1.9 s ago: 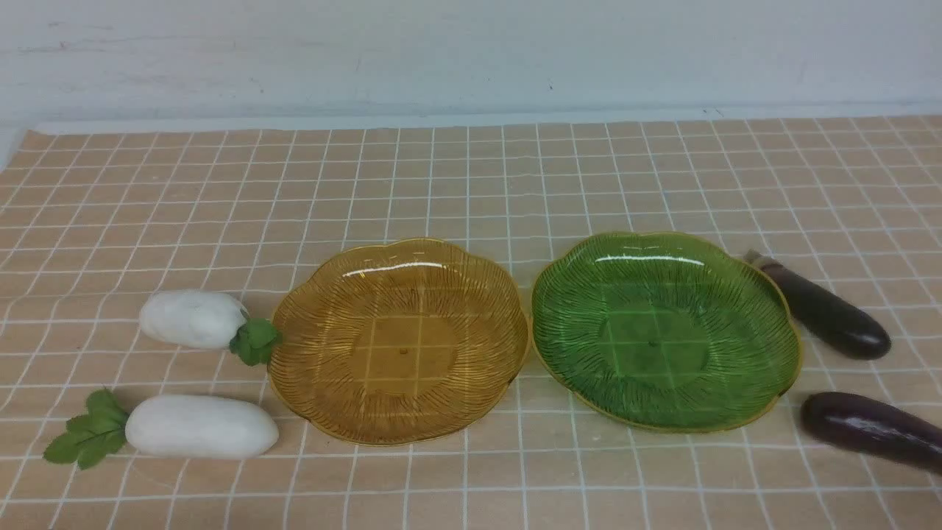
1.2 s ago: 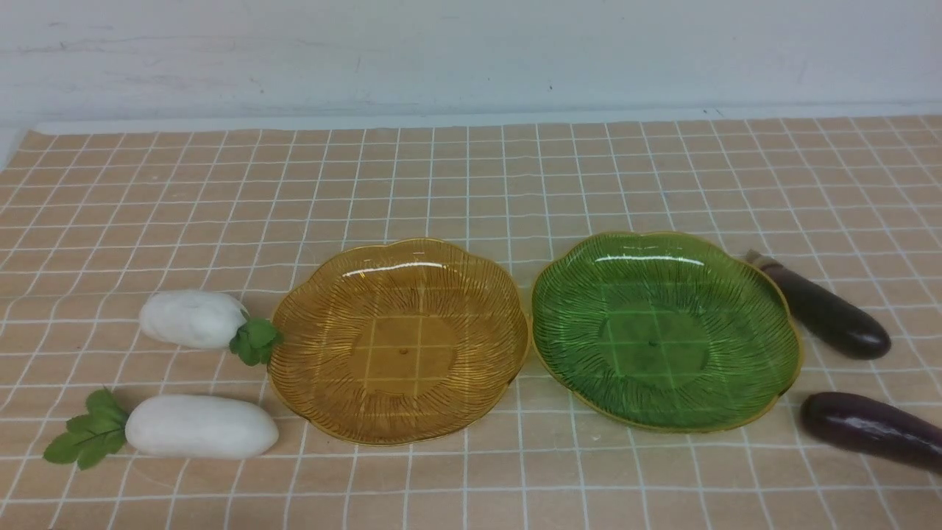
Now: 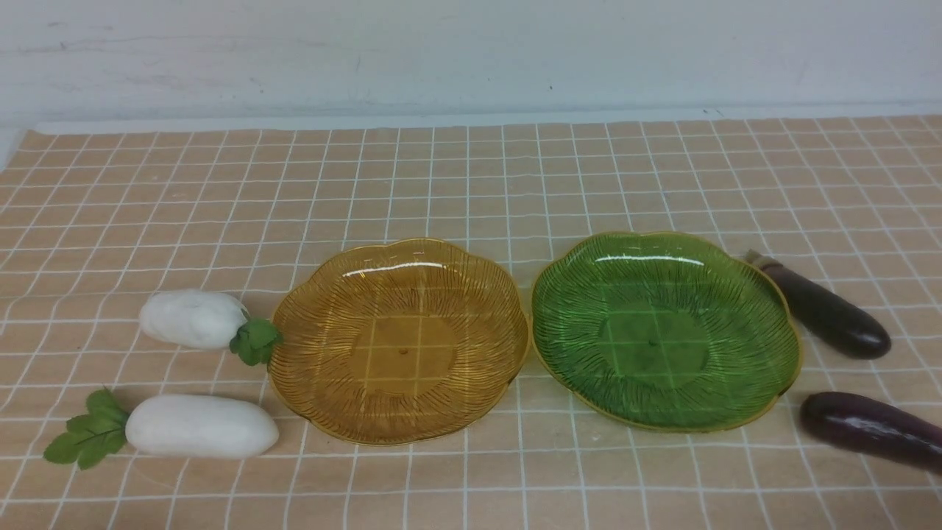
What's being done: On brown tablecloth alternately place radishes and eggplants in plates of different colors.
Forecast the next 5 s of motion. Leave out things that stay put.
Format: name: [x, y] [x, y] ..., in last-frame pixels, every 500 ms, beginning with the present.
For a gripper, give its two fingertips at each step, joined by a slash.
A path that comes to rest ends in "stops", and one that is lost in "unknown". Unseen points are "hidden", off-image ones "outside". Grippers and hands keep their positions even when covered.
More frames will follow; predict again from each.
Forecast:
long white radish with green leaves: [174, 427] [174, 427] [174, 427] [174, 427] [235, 380] [311, 321] [335, 326] [341, 333] stops
short white radish with green leaves: [208, 324] [208, 324] [208, 324] [208, 324] [208, 324] [208, 324] [208, 324] [202, 350] [185, 361] [317, 343] [399, 332]
robot's left gripper: outside [115, 515]/[115, 515] [43, 470]/[66, 465] [142, 446]/[217, 391] [178, 463]/[220, 432] [319, 337]/[363, 325] [198, 286]/[267, 258] [156, 340]/[211, 304] [257, 263]/[298, 250] [383, 284]/[448, 285] [381, 246]/[436, 250]
robot's right gripper: outside outside outside outside outside outside outside outside outside outside [883, 418]/outside

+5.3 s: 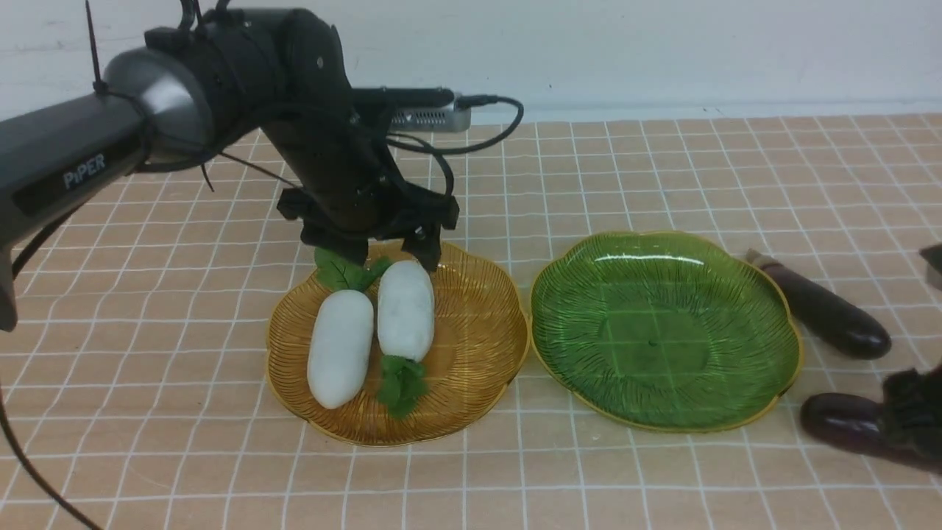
purple eggplant with green stem: [880, 431] [857, 377] [833, 322] [637, 319] [624, 330] stops
dark purple eggplant: [827, 311] [827, 311] [827, 311] [827, 311] [827, 311] [827, 311] [763, 296] [700, 290] [690, 325] stops
robot's left gripper: [383, 243]/[433, 247] [381, 246]/[432, 250] [378, 252]/[429, 257] [378, 252]/[428, 258] [378, 252]/[428, 258] [375, 257]/[426, 264] [375, 257]/[426, 264] [375, 258]/[425, 265] [376, 258]/[424, 265] [389, 264]/[397, 265] [374, 267]/[374, 267]
robot's right gripper: [878, 459]/[929, 416] [797, 326]/[837, 319] [628, 305]/[674, 292] [815, 267]/[830, 261] [800, 316]/[859, 297] [793, 234]/[832, 230] [690, 317]/[727, 311] [832, 312]/[858, 307] outside [936, 357]/[936, 357] outside

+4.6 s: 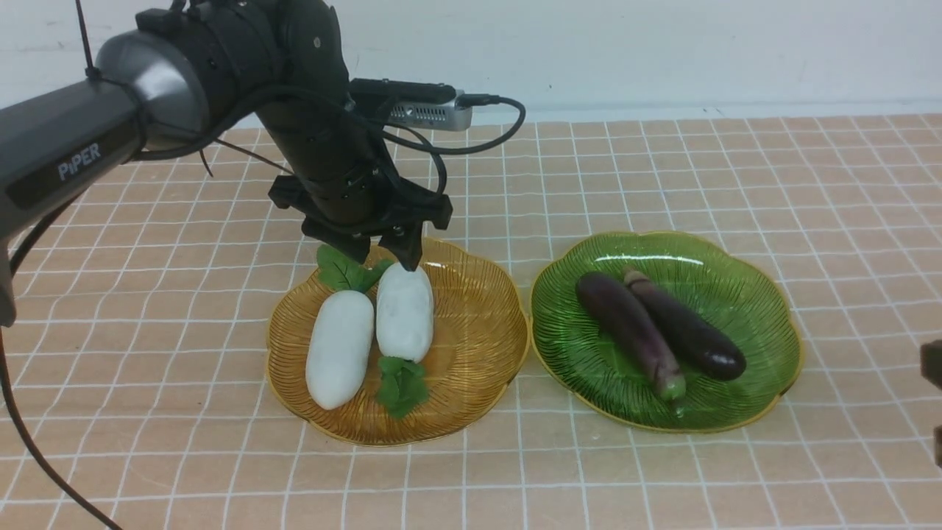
robot's left gripper: [388, 264]/[390, 264] [368, 266]/[368, 266] [270, 137]/[270, 137] [84, 275]/[84, 275] [8, 338]/[8, 338] outside [62, 463]/[62, 463] outside outside outside outside
robot's right gripper: [936, 359]/[936, 359] outside outside outside outside outside stops

